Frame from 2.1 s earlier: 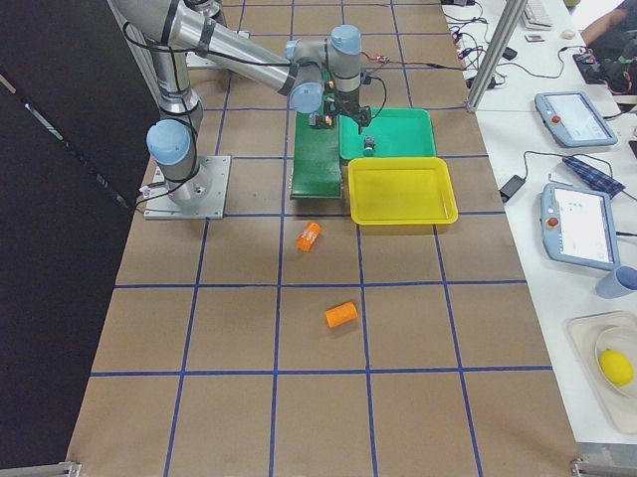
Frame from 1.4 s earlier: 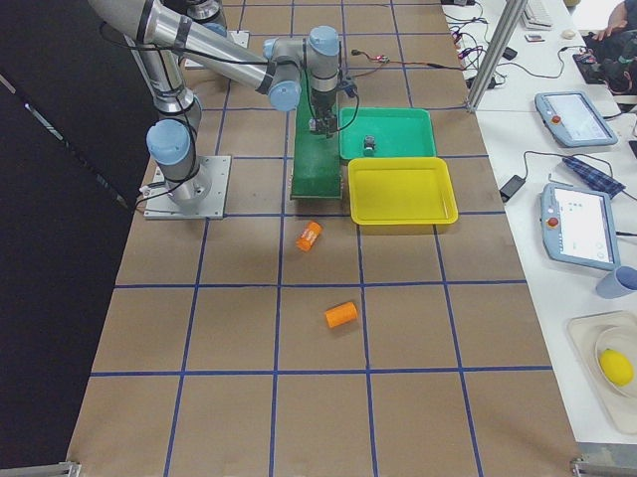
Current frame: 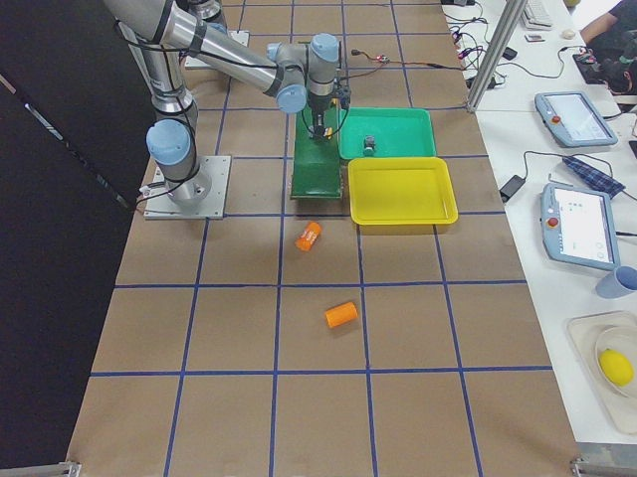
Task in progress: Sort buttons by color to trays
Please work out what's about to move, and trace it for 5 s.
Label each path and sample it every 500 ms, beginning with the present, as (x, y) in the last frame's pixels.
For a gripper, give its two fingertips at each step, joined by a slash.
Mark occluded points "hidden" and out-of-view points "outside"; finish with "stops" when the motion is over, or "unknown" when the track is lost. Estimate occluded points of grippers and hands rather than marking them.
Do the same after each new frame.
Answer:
yellow-capped push button: (321, 132) (341, 131) (361, 143) (378, 180) (386, 196) (389, 203) stops
yellow-capped push button: hidden hidden hidden hidden hidden hidden hidden (325, 123) (325, 126) (327, 128) (347, 139)
robot's right gripper: (315, 127)/(316, 139) (327, 128)/(328, 134) (359, 138)/(360, 144) (377, 174)/(379, 181) (380, 174)/(386, 194) (364, 151)/(370, 171) (336, 122)/(339, 140) (322, 112)/(323, 129) (319, 118)/(321, 134) (319, 127)/(320, 138) (337, 126)/(338, 134)

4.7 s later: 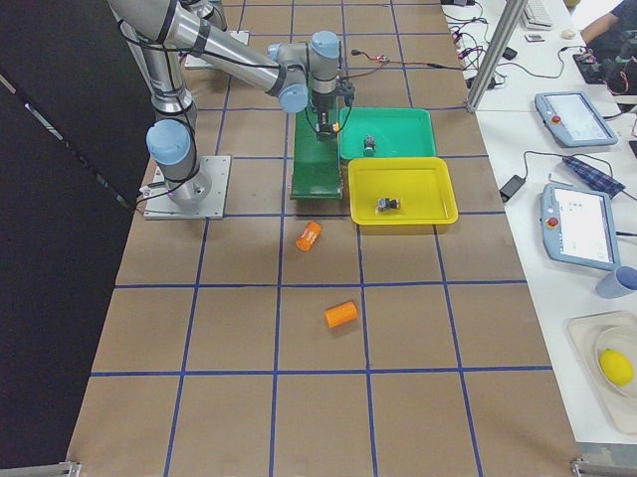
yellow-capped push button: (327, 128) (356, 144) (382, 160) (386, 173) (388, 184) stops
green-capped push button: hidden hidden (321, 114) (321, 117) (321, 120) (321, 122) (320, 124) (320, 127) (323, 126) (348, 121) (377, 119)
robot's right gripper: (322, 129)/(322, 137) (348, 129)/(349, 137) (377, 162)/(380, 171) (382, 171)/(388, 186) (370, 150)/(379, 170) (340, 129)/(345, 148) (323, 117)/(326, 134) (317, 117)/(320, 133) (317, 125)/(319, 133) (346, 115)/(348, 122) (373, 103)/(375, 112)

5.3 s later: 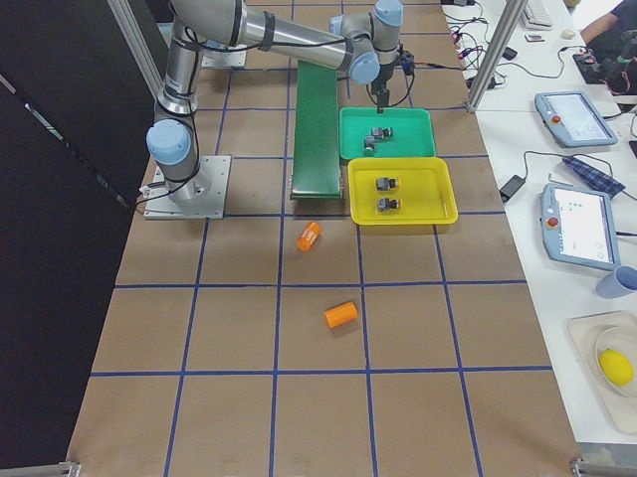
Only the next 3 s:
robot's right gripper: (374, 95)/(379, 112) (366, 73)/(372, 91) (345, 42)/(350, 60) (336, 34)/(341, 52) (335, 34)/(337, 53) stops

